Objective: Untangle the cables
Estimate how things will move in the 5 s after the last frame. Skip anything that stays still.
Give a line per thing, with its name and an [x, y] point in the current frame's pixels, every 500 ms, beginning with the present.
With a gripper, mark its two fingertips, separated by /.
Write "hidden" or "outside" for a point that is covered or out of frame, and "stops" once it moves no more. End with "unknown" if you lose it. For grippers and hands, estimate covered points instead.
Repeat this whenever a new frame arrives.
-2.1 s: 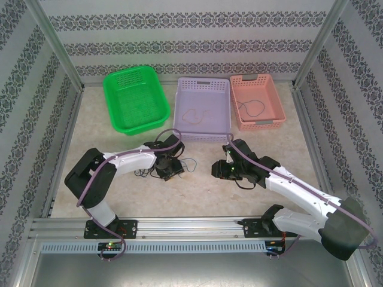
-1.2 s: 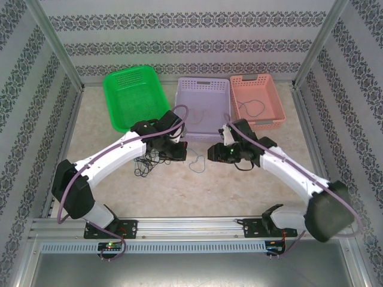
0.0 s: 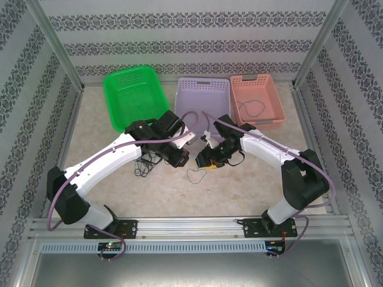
blue cable: [196, 173] [195, 175] [196, 169] [205, 155] [226, 129] [227, 117] [223, 97] [250, 100] [248, 93] [247, 91] [248, 102]
robot's left gripper: [186, 162]/[186, 162] [185, 164]/[185, 164] [185, 165]/[185, 165] [185, 170]/[185, 170] [204, 171]/[204, 171] [208, 164]/[208, 164] [209, 147]/[220, 156] [191, 134]/[207, 142] [185, 140]/[201, 145] [183, 138]/[199, 142] [182, 138]/[198, 142]
robot's right gripper: [197, 167]/[204, 168] [194, 174]/[201, 173] [194, 178]/[198, 177] [224, 133]/[224, 133] [245, 79]/[245, 79] [237, 69]/[237, 69] [252, 63]/[252, 63] [277, 57]/[277, 57] [283, 44]/[283, 44] [268, 83]/[268, 83] [268, 87]/[271, 93]

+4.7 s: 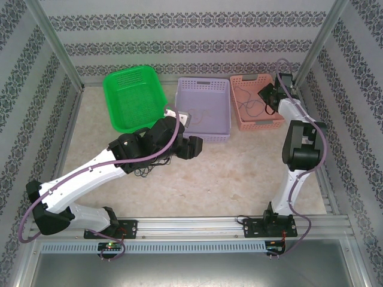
black cable: [152, 161] [152, 161] [152, 161] [163, 165] [174, 170] [183, 168] [192, 162] [200, 156] [216, 141] [238, 122] [259, 103]
black cable: [142, 166] [142, 166] [142, 166] [151, 170] [159, 174] [161, 174] [158, 171] [156, 169] [151, 167] [145, 167] [138, 167]
blue cable: [148, 157] [148, 157] [148, 157] [158, 162] [168, 168] [171, 169] [169, 167] [167, 165] [163, 163] [158, 160] [154, 158]
black cable: [147, 163] [147, 163] [147, 163] [155, 167] [164, 172] [166, 172] [164, 170] [162, 167] [158, 166] [152, 166] [145, 166]
robot's left gripper: [183, 138]/[199, 142] [176, 139]/[193, 141] [131, 162]/[142, 151] [139, 170]/[146, 160] [155, 170]/[155, 170] [169, 176]/[169, 176] [170, 175]/[170, 175] [156, 170]/[156, 170] [151, 168]/[151, 168] [149, 168]/[149, 168] [141, 169]/[141, 169]
robot's right gripper: [265, 94]/[265, 94] [270, 86]/[275, 94] [221, 102]/[229, 105] [188, 158]/[196, 158] [186, 161]/[194, 161] [193, 165]/[202, 163] [196, 172]/[201, 171] [231, 150]/[231, 150] [254, 136]/[254, 136] [260, 107]/[261, 107] [302, 79]/[303, 79]

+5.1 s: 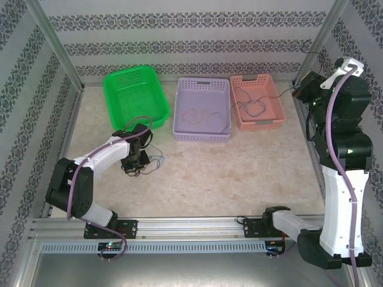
black cable: [263, 99] [251, 110] [239, 120] [231, 129] [237, 130] [241, 128] [243, 124] [248, 117] [248, 100] [240, 87] [229, 75]
robot's left gripper: [138, 169]/[138, 169] [141, 166]/[148, 163] [140, 149]/[150, 137] [161, 159]/[170, 151] [200, 177]/[213, 175] [210, 172]/[222, 172] [210, 172]/[219, 173] [203, 177]/[204, 177] [194, 181]/[194, 181] [193, 176]/[193, 176] [179, 141]/[195, 144]
robot's right gripper: [311, 75]/[312, 75] [299, 68]/[299, 68] [260, 68]/[260, 68] [247, 113]/[248, 113] [259, 113]/[259, 113] [266, 110]/[266, 111] [265, 109]/[265, 109] [274, 94]/[274, 94] [289, 51]/[289, 51] [277, 41]/[277, 41] [242, 44]/[243, 44]

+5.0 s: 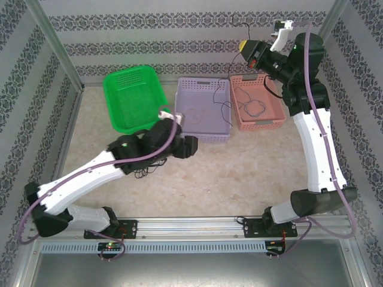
black cable: [229, 75] [216, 85] [203, 99] [198, 100] [181, 99] [131, 82] [127, 77] [126, 75] [129, 101] [131, 112] [129, 109]
robot's left gripper: [177, 139]/[194, 141] [198, 73]/[215, 78] [208, 73]/[221, 81] [214, 72]/[217, 74] [186, 55]/[187, 55] [130, 33]/[131, 33] [121, 33]/[122, 33] [117, 24]/[117, 24] [135, 77]/[135, 76] [131, 93]/[140, 86] [119, 109]/[129, 100]
robot's right gripper: [242, 44]/[242, 44] [229, 44]/[230, 44] [214, 56]/[214, 56] [213, 60]/[213, 60] [221, 59]/[227, 63] [226, 72]/[233, 75] [219, 81]/[226, 84] [218, 82]/[225, 86] [216, 89]/[223, 92] [219, 93]/[226, 97] [203, 127]/[212, 127]

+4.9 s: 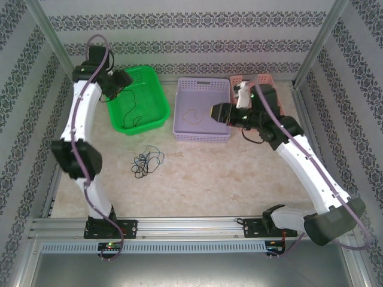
black cable: [142, 166] [142, 166] [142, 166] [143, 166] [165, 157] [174, 156] [184, 155] [190, 154] [187, 149] [188, 146] [189, 143]
blue cable: [151, 157] [151, 157] [151, 157] [150, 157] [170, 151] [179, 151] [188, 152] [195, 153] [193, 157] stops
black cable: [147, 164] [147, 164] [147, 164] [147, 164] [168, 158] [177, 158] [186, 159] [192, 160] [190, 162] [190, 160] [190, 158]
robot's left gripper: [118, 93]/[129, 84] [133, 165]/[141, 159] [134, 162]/[140, 158] [138, 162]/[138, 162] [161, 151]/[161, 151] [185, 152]/[185, 152] [190, 152]/[190, 152] [192, 145]/[192, 145] [187, 142]/[188, 142] [192, 141]/[192, 141] [194, 139]/[194, 139]
robot's right gripper: [211, 111]/[219, 113] [189, 159]/[196, 157] [188, 161]/[195, 159] [187, 162]/[194, 161] [188, 154]/[196, 154] [190, 147]/[197, 151] [192, 152]/[197, 157] [197, 155]/[197, 155] [218, 156]/[218, 156] [197, 147]/[203, 151] [198, 149]/[201, 151]

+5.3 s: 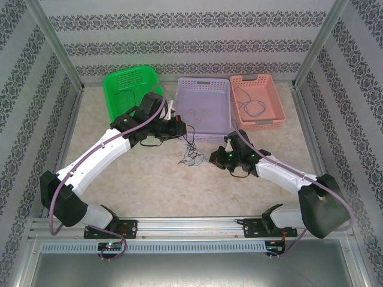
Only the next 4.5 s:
black cable: [190, 141] [177, 140] [164, 141] [148, 147] [162, 149] [178, 147] [180, 143] [168, 129] [165, 121] [170, 121]
blue cable: [196, 157] [212, 158] [227, 158] [237, 156] [235, 166] [233, 173] stops
black cable: [190, 157] [197, 154] [202, 152] [199, 152] [205, 160] [212, 166] [214, 166] [220, 164] stops
robot's left gripper: [186, 131]/[187, 131] [177, 130]/[178, 130] [153, 133]/[153, 133] [137, 139]/[137, 139] [145, 142]/[145, 142] [174, 140]/[174, 140] [178, 137]/[178, 137] [158, 116]/[158, 116] [152, 109]/[153, 109] [167, 113]/[167, 113]
robot's right gripper: [210, 160]/[210, 160] [227, 160]/[227, 160] [255, 160]/[255, 160] [263, 158]/[263, 159] [258, 156]/[259, 156] [211, 149]/[222, 147] [193, 159]/[195, 158] [210, 166]/[210, 166] [222, 169]/[225, 169] [198, 136]/[208, 138]

